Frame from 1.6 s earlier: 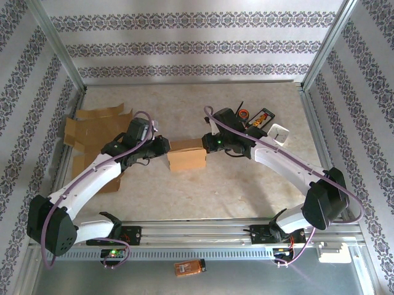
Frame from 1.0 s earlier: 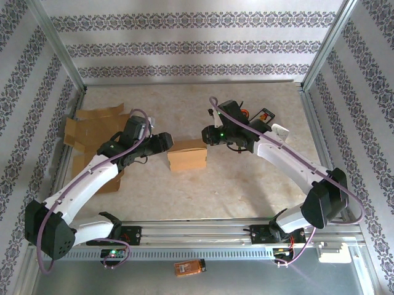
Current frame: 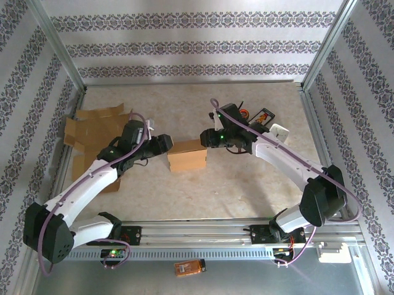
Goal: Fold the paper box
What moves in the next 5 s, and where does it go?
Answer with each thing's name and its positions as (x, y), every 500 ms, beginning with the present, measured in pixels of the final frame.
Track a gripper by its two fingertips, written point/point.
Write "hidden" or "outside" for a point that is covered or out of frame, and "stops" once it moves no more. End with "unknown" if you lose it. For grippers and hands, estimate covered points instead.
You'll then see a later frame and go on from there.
closed brown cardboard box: (187, 155) (190, 168) (192, 180) (195, 189) (196, 153) (210, 109) (215, 101) stops
robot's left gripper: (161, 145)/(171, 142) (166, 158)/(169, 157) (159, 176)/(173, 172) (177, 197)/(187, 194) (177, 156)/(187, 152) (196, 104)/(203, 100) (198, 102)/(207, 98) (192, 100)/(209, 96) (159, 103)/(178, 97) (107, 131)/(127, 126) (122, 131)/(137, 131)
robot's right gripper: (202, 140)/(210, 140) (206, 156)/(209, 155) (207, 174)/(225, 176) (201, 188)/(213, 189) (202, 147)/(211, 151) (219, 100)/(227, 105) (221, 94)/(232, 101) (227, 84)/(243, 92) (225, 82)/(241, 89) (178, 123)/(195, 121) (164, 138)/(181, 135)

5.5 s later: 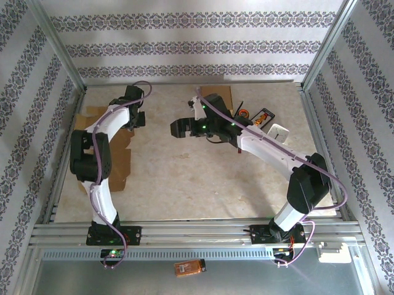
brown cardboard box blank: (105, 146) (146, 149) (176, 163) (176, 163) (176, 163) (180, 162) (190, 162) (197, 163) (198, 161) (200, 152) (199, 152)
robot's left gripper: (135, 124)/(135, 124) (176, 133)/(176, 133) (196, 143)/(203, 144) (145, 123)/(158, 122) (148, 130)/(159, 129) (160, 131)/(161, 131) (167, 123)/(168, 123) (178, 125)/(178, 125) (178, 124)/(178, 124) (174, 120)/(180, 125) (159, 118)/(166, 117)
robot's right gripper: (172, 129)/(189, 128) (198, 112)/(214, 117) (220, 119)/(235, 129) (208, 146)/(224, 153) (210, 155)/(221, 159) (220, 145)/(233, 150) (226, 121)/(244, 120) (221, 124)/(232, 119) (223, 130)/(229, 127) (227, 127)/(228, 127) (223, 121)/(223, 121)

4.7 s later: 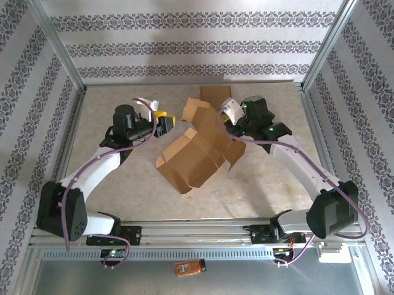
brown cardboard box blank: (201, 147) (197, 155) (197, 168) (200, 168) (199, 165) (198, 161) stops
robot's left gripper: (167, 114)/(175, 118) (163, 128)/(167, 127) (175, 124)/(178, 122) (188, 126)/(189, 125) (185, 124)/(186, 123) (179, 129)/(183, 128) (185, 127)/(187, 126) (189, 132)/(192, 131) (174, 137)/(179, 138) (177, 149)/(183, 150) (191, 146)/(194, 146)
robot's right gripper: (227, 122)/(227, 121) (218, 130)/(218, 129) (213, 134)/(213, 134) (211, 131)/(211, 131) (211, 129)/(211, 129) stops

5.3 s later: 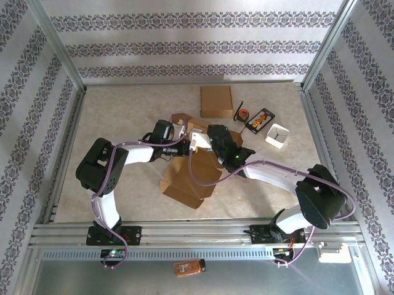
robot's left gripper: (193, 150)/(197, 150) (155, 113)/(165, 116) (167, 124)/(175, 126) (181, 127)/(181, 127) (181, 127)/(181, 127) (180, 137)/(181, 137) (181, 144)/(186, 144) (176, 154)/(183, 155) (148, 125)/(157, 126) (171, 135)/(176, 137) (180, 143)/(185, 145)

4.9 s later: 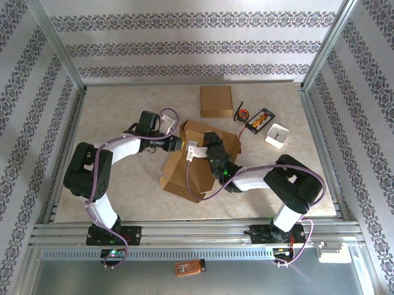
brown cardboard box blank: (200, 160) (198, 160) (198, 159) (198, 160) (197, 161) (197, 161) (196, 162) (194, 161) (193, 160) (194, 160) (191, 157)
robot's left gripper: (179, 142)/(184, 144) (182, 144)/(187, 147) (186, 138)/(191, 142) (177, 132)/(188, 142) (173, 130)/(182, 140) (183, 133)/(188, 140) (186, 134)/(189, 137) (187, 131)/(191, 134) (189, 131)/(190, 132) (187, 130)/(188, 131) (181, 130)/(182, 131)
robot's right gripper: (207, 133)/(207, 132) (205, 134)/(205, 133) (207, 135)/(207, 134) (206, 135)/(206, 134) (205, 136)/(206, 134) (205, 136)/(205, 135) (205, 136)/(205, 135) (205, 137)/(205, 135) (203, 139)/(204, 136) (200, 144)/(204, 134) (214, 130)/(231, 120)

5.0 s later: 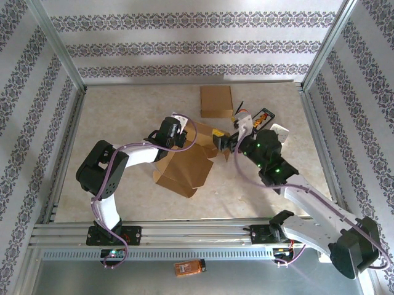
robot's left gripper: (181, 130)/(182, 131) (174, 131)/(183, 133) (164, 127)/(177, 129) (168, 114)/(181, 110) (178, 121)/(186, 117) (171, 135)/(180, 131) (169, 127)/(180, 122) (173, 127)/(182, 123) stops
robot's right gripper: (214, 130)/(231, 120) (215, 115)/(226, 121) (215, 115)/(227, 122) (205, 122)/(218, 131) (203, 125)/(214, 134) (199, 125)/(210, 132) (211, 131)/(223, 137) (206, 140)/(218, 145) (204, 135)/(218, 141) (206, 136)/(218, 141) (197, 133)/(207, 138)

